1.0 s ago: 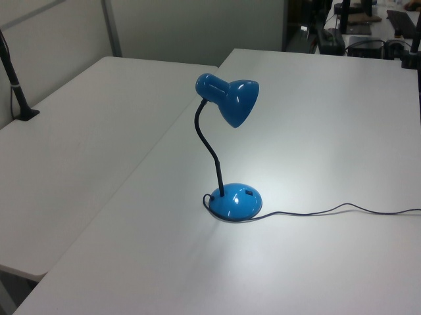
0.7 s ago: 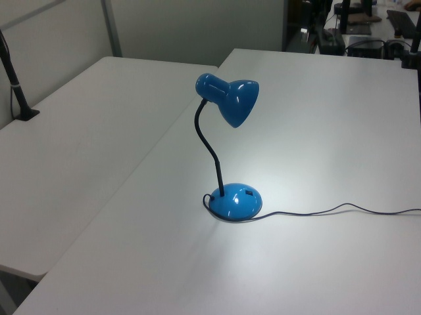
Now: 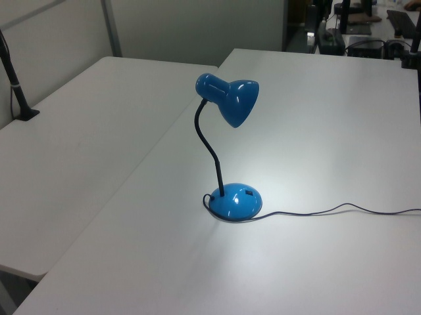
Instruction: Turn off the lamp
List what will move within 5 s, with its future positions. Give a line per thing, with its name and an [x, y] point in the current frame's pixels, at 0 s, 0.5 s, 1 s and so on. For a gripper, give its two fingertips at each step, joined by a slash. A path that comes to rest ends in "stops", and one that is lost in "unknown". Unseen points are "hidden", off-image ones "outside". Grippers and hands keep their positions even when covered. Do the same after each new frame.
gripper: [321, 35]/[312, 46] [320, 48]/[326, 60] [323, 92]/[328, 98] [302, 139]/[302, 140] [282, 169]/[282, 169] [263, 185]/[264, 185] [256, 190]/[256, 191] [254, 192]/[254, 192] [250, 193]/[250, 193] stops

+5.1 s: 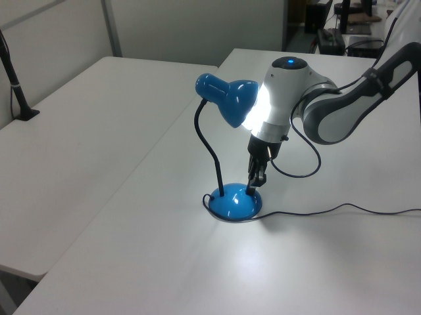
gripper: [250, 193]/[250, 193] [250, 193]/[250, 193] [250, 193]/[250, 193] [250, 193]/[250, 193] [250, 193]/[250, 193] [251, 193]/[251, 193] [251, 193]/[251, 193] [251, 193]/[251, 193] [254, 194]/[254, 194] [266, 199]/[266, 200] [296, 176]/[297, 180]

